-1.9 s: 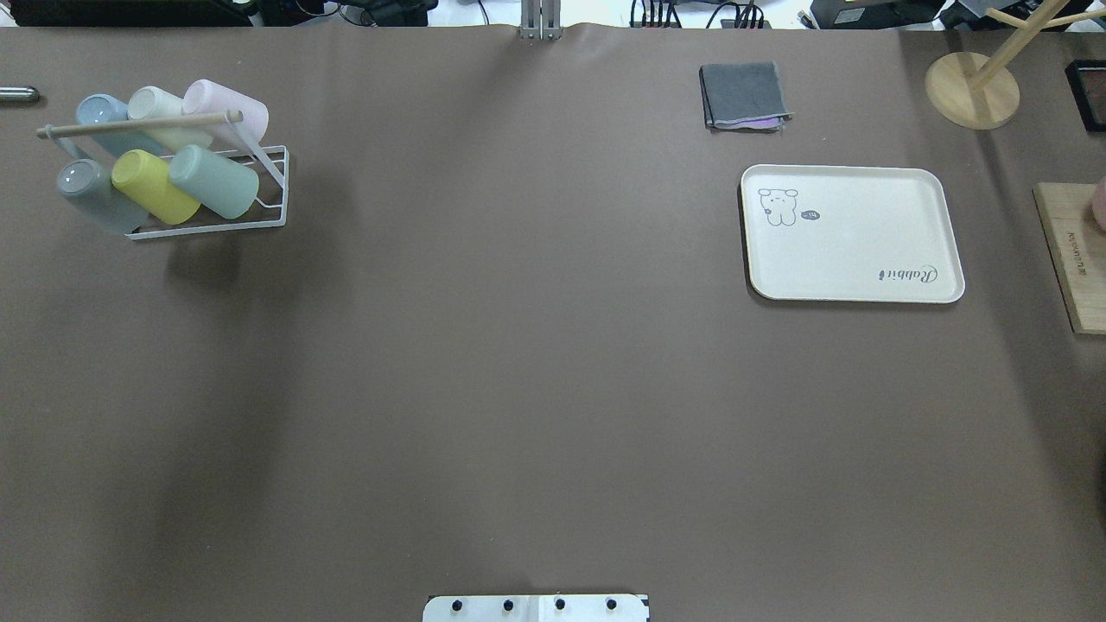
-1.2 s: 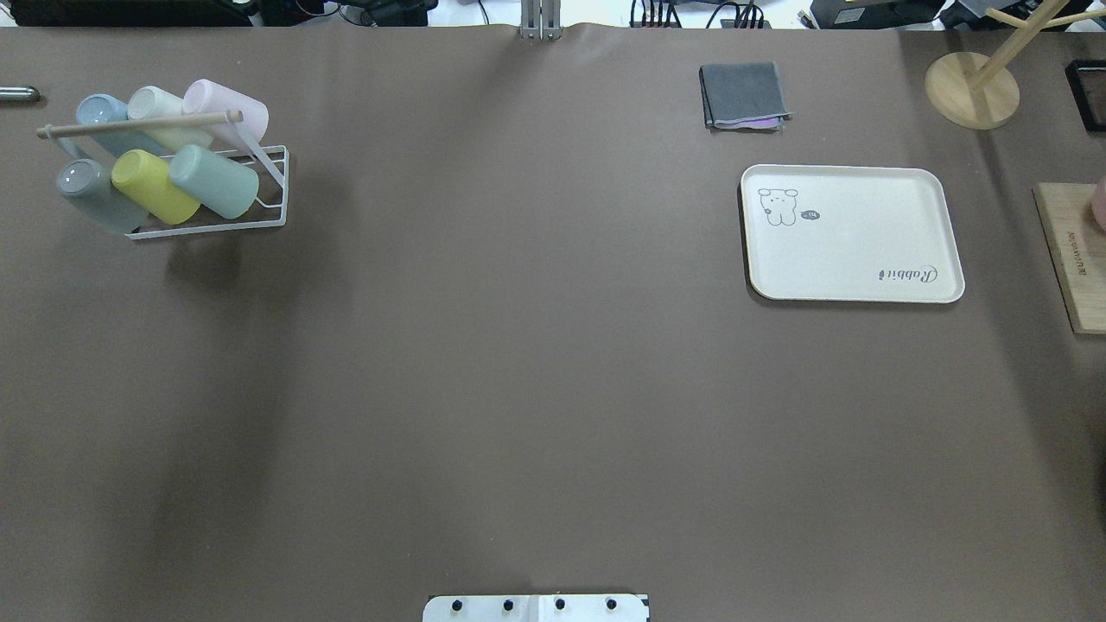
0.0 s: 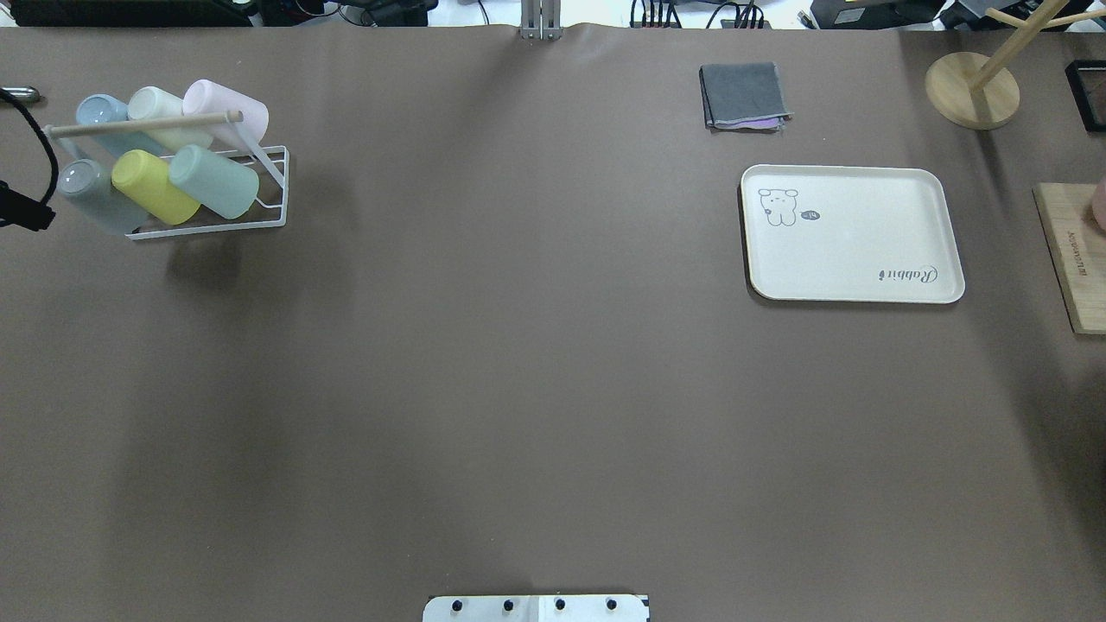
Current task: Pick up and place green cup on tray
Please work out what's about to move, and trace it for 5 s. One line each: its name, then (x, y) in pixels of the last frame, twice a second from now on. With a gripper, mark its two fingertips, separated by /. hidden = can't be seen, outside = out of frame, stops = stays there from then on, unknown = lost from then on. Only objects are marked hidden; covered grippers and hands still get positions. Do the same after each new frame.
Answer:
robot's left gripper: outside/(42, 219) (86, 145)/(146, 211) (187, 155)/(204, 235) (258, 166)/(221, 229) (261, 178)/(214, 229) (250, 198)/(207, 245) (255, 209)/(214, 254) (259, 215)/(221, 258) (269, 208)/(229, 250) (266, 189)/(226, 230) (254, 175)/(215, 217)
robot's right gripper: outside (1049, 199)/outside (989, 204)/(1044, 201) (952, 221)/(1005, 222) (935, 236)/(987, 236) (927, 241)/(973, 241) (929, 244)/(964, 244) (932, 245)/(962, 245) (935, 247)/(962, 247) (940, 249)/(960, 249) (946, 247)/(949, 247)

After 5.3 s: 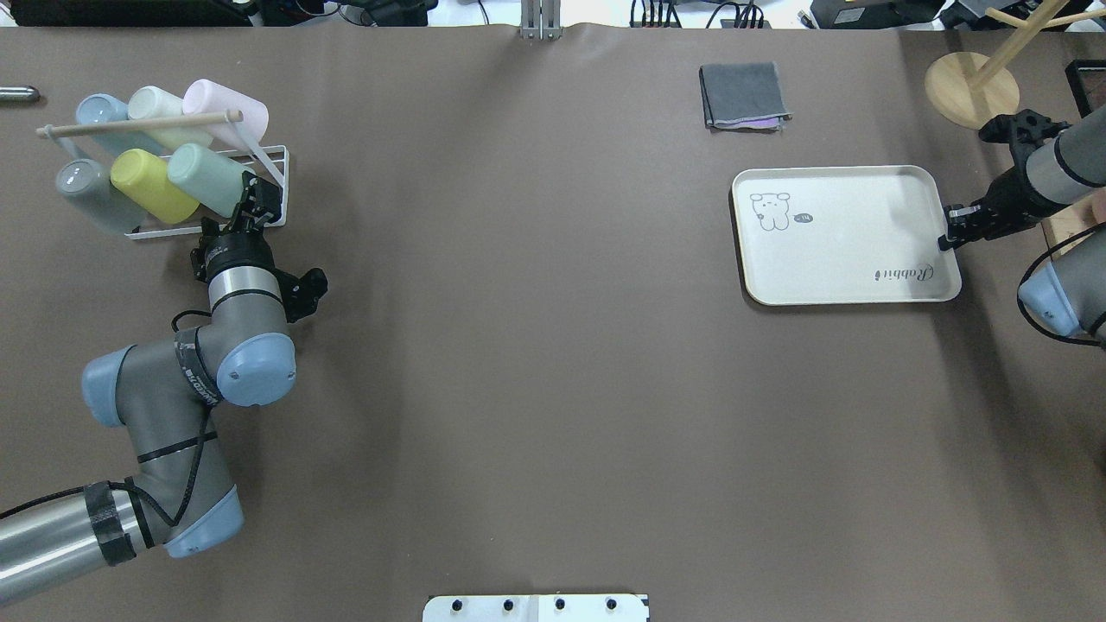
white rabbit tray: (845, 235) (847, 213) (842, 173) (777, 157) (662, 189) (554, 259) (536, 274) (529, 280) stops
robot's left gripper: (249, 176)/(210, 217) (252, 173)/(213, 214) (261, 152)/(218, 192) (259, 151)/(218, 191) (256, 153)/(215, 193) (254, 156)/(213, 196) (252, 157)/(213, 194) (249, 156)/(214, 190) (248, 151)/(213, 186) (255, 146)/(218, 179) (254, 143)/(216, 175)
robot's right gripper: (944, 244)/(947, 244) (951, 221)/(954, 221) (961, 181)/(964, 182) (893, 156)/(896, 156) (753, 205)/(756, 205) (667, 273)/(670, 274) (645, 289)/(648, 289) (637, 293)/(640, 293) (638, 295)/(641, 295) (628, 294)/(650, 298) (627, 276)/(679, 287)

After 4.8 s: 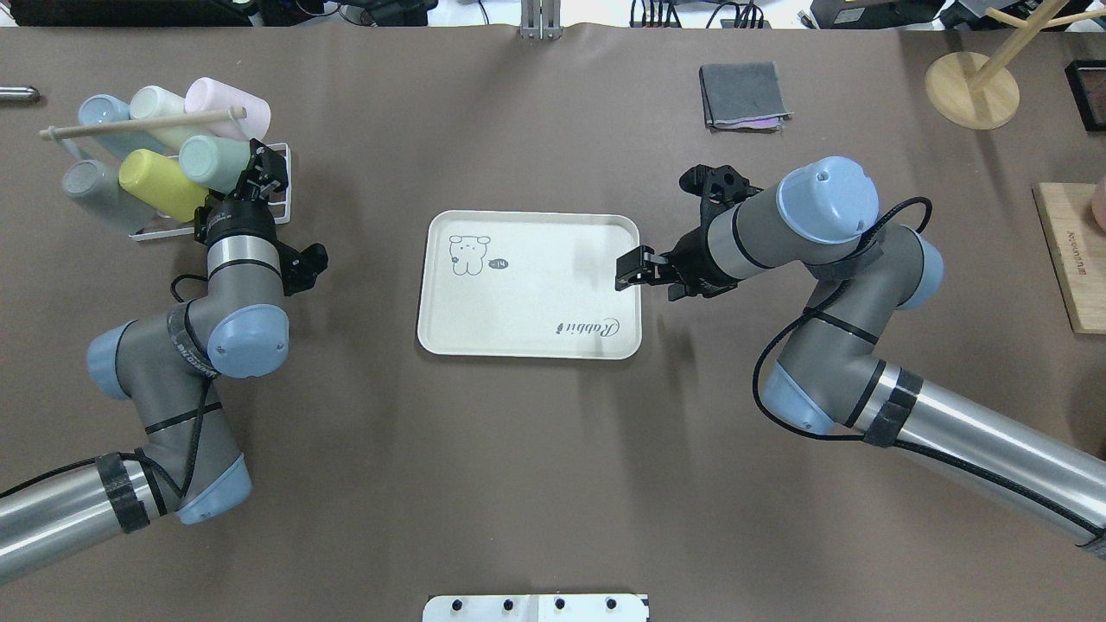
green cup: (221, 166) (209, 161) (201, 155) (199, 149) (173, 140) (154, 133) (170, 118) (220, 121) (284, 150) (356, 187) (424, 231)
robot's left gripper: (256, 144)/(218, 176) (245, 142)/(208, 174) (237, 136)/(199, 167) (236, 129)/(196, 160) (216, 124)/(175, 155) (197, 117)/(157, 150) (217, 87)/(184, 125) (262, 93)/(248, 140) (322, 114)/(326, 171) (388, 143)/(402, 200) (445, 200)/(465, 252)
robot's right gripper: (621, 284)/(668, 293) (649, 249)/(703, 264) (704, 200)/(761, 220) (825, 188)/(883, 190) (1020, 178)/(1082, 147) outside outside outside outside outside outside

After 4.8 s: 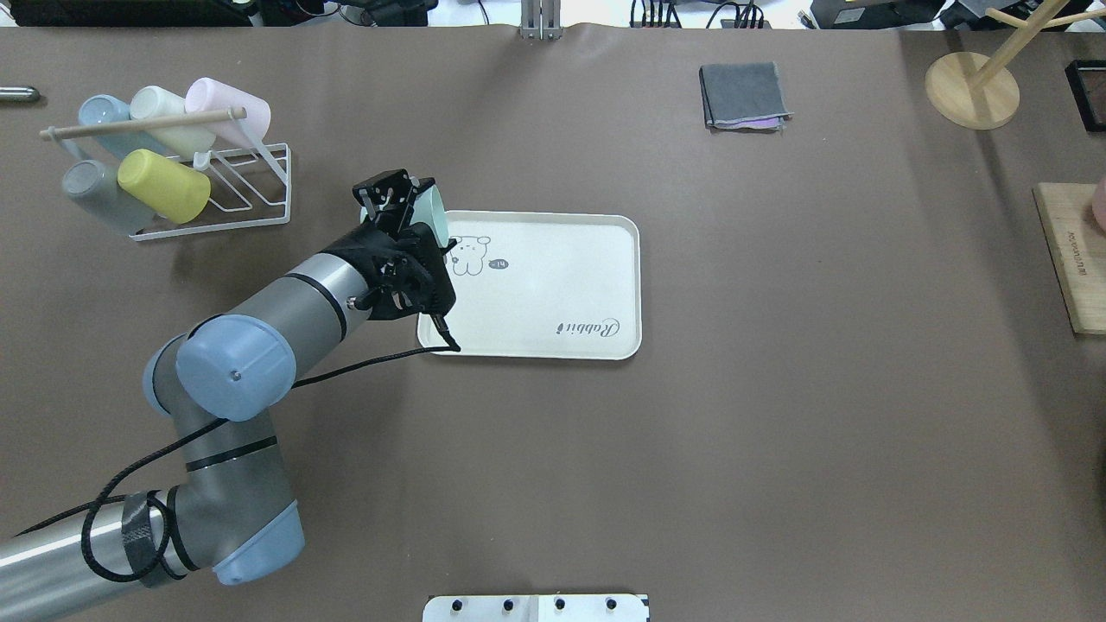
green cup: (408, 218) (458, 258) (494, 275) (529, 273) (526, 255) (523, 251) (522, 252) (523, 251) (523, 252) (522, 254) hidden
robot's left gripper: (431, 183)/(449, 237) (469, 222)/(493, 270) (498, 244)/(527, 286) (528, 240)/(559, 280) (519, 225)/(556, 255) (513, 221)/(554, 248) (510, 222)/(554, 250) stops

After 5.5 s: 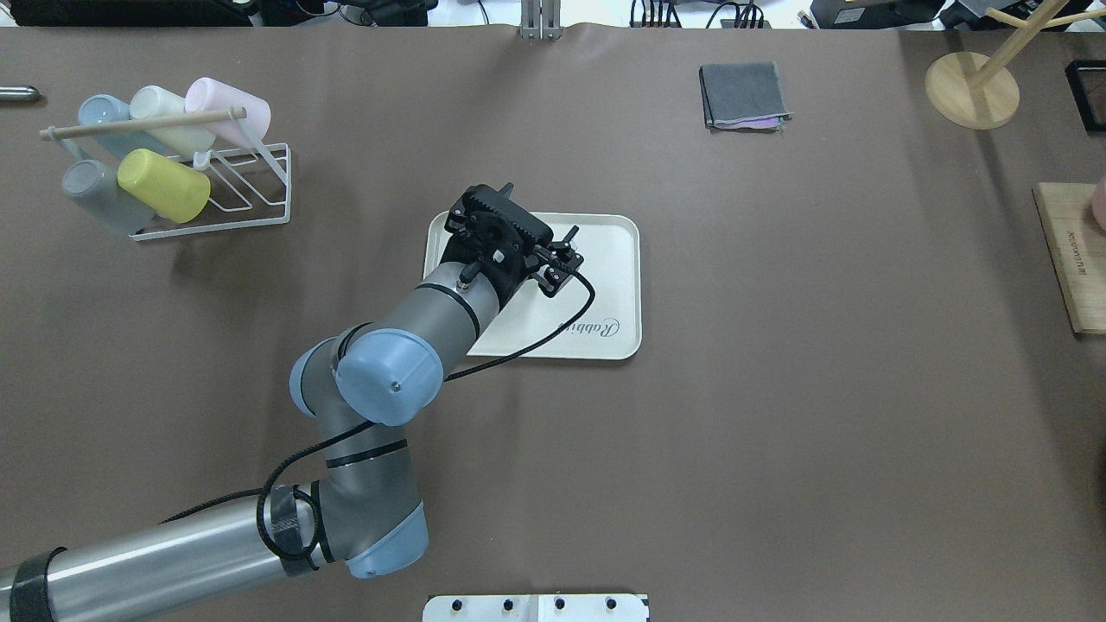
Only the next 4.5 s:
robot's left gripper: (511, 189)/(570, 229) (428, 118)/(493, 159) (237, 37)/(310, 73) outside/(70, 10) outside outside outside outside outside outside

